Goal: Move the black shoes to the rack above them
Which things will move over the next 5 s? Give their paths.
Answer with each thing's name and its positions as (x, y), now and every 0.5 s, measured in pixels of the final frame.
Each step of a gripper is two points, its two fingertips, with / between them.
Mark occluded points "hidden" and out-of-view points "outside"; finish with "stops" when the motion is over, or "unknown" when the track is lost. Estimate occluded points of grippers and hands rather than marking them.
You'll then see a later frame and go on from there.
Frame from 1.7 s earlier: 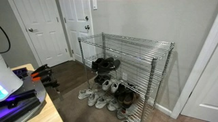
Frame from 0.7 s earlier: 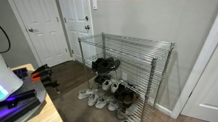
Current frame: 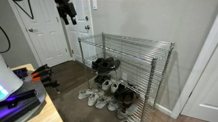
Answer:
gripper: (75, 24)/(68, 25) (89, 28)/(82, 28) (90, 33)/(84, 32) (90, 33)/(84, 32) (87, 41)/(80, 39) (85, 50)/(79, 47) (84, 52)/(78, 49) (88, 59)/(82, 55) (92, 59)/(86, 56) (94, 59)/(87, 56) (98, 61)/(92, 58)

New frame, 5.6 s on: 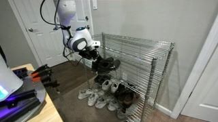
gripper: (101, 63)/(95, 60) (100, 65)/(94, 62) (100, 64)/(94, 61) (101, 64)/(95, 61) (102, 64)/(96, 62) (104, 63)/(98, 61) (105, 63)/(100, 62) (103, 66)/(98, 64) (101, 66)/(97, 64) (101, 66)/(99, 65) (101, 66)/(99, 65)

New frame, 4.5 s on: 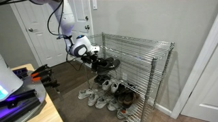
black sneaker: (108, 67) (107, 66) (105, 65) (103, 65) (98, 69) (94, 70) (91, 64) (89, 58) (87, 52) (85, 50) (82, 48)
black sneaker: (101, 64) (100, 63) (98, 62) (96, 62) (92, 67) (87, 68) (84, 63) (83, 57) (81, 52) (78, 50) (76, 48)
gripper: (101, 66)/(98, 65) (101, 66)/(99, 65) (99, 65)/(98, 65) (96, 63)/(95, 62) (91, 67)/(90, 67) (86, 68)/(85, 68) (80, 64)/(79, 64) (79, 55)/(78, 55) (79, 52)/(78, 52) (74, 55)/(73, 55) (73, 48)/(72, 48)

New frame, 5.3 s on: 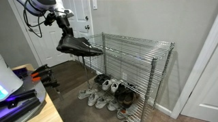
black sneaker: (80, 47) (83, 37) (87, 26) (93, 23) (98, 27) (99, 32) (105, 37) (106, 38) (106, 37) (106, 36) (105, 32)
black sneaker: (74, 47) (77, 39) (80, 32) (86, 28) (91, 30) (93, 32) (98, 36) (99, 36) (99, 35) (99, 34) (98, 31)
gripper: (72, 44)/(71, 44) (73, 32)/(72, 33) (77, 24)/(76, 26) (84, 22)/(83, 23) (89, 28)/(88, 29) (91, 30)/(90, 31) (97, 36)/(96, 36) (98, 37)/(97, 37) (98, 37)/(97, 36) (98, 34)/(97, 34) (97, 31)/(96, 31)

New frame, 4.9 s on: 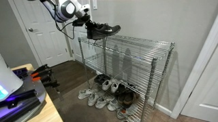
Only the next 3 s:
black sneaker: (105, 32) (106, 33) (106, 33) (106, 34) (106, 38) stops
black sneaker: (98, 31) (99, 33) (99, 33) (99, 33) (98, 36) stops
gripper: (97, 31)/(96, 31) (98, 33)/(97, 33) (98, 33)/(97, 33) (98, 34)/(96, 34) (99, 33)/(94, 33) (98, 28)/(93, 29) (94, 19)/(88, 20)

